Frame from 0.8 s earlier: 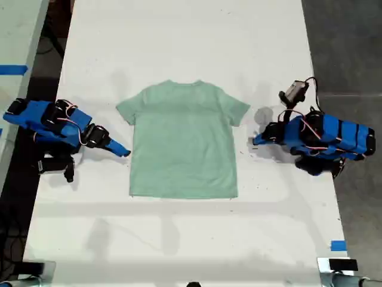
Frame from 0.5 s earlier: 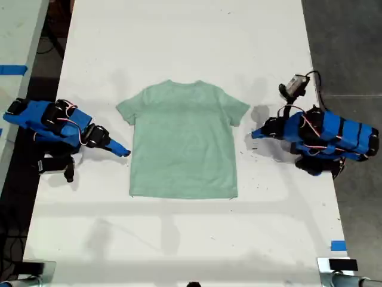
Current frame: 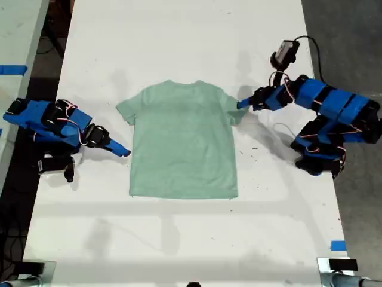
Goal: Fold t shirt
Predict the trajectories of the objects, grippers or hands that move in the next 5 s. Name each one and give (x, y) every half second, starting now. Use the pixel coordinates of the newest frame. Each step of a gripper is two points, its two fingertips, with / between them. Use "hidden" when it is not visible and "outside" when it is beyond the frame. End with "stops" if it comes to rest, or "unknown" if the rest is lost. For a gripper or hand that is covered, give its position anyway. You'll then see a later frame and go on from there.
robot's right gripper: (250, 106)/(260, 109) (238, 105)/(239, 105) (197, 123)/(198, 123) (212, 120)/(214, 120) (244, 142)/(244, 143) (246, 143)/(247, 143) stops

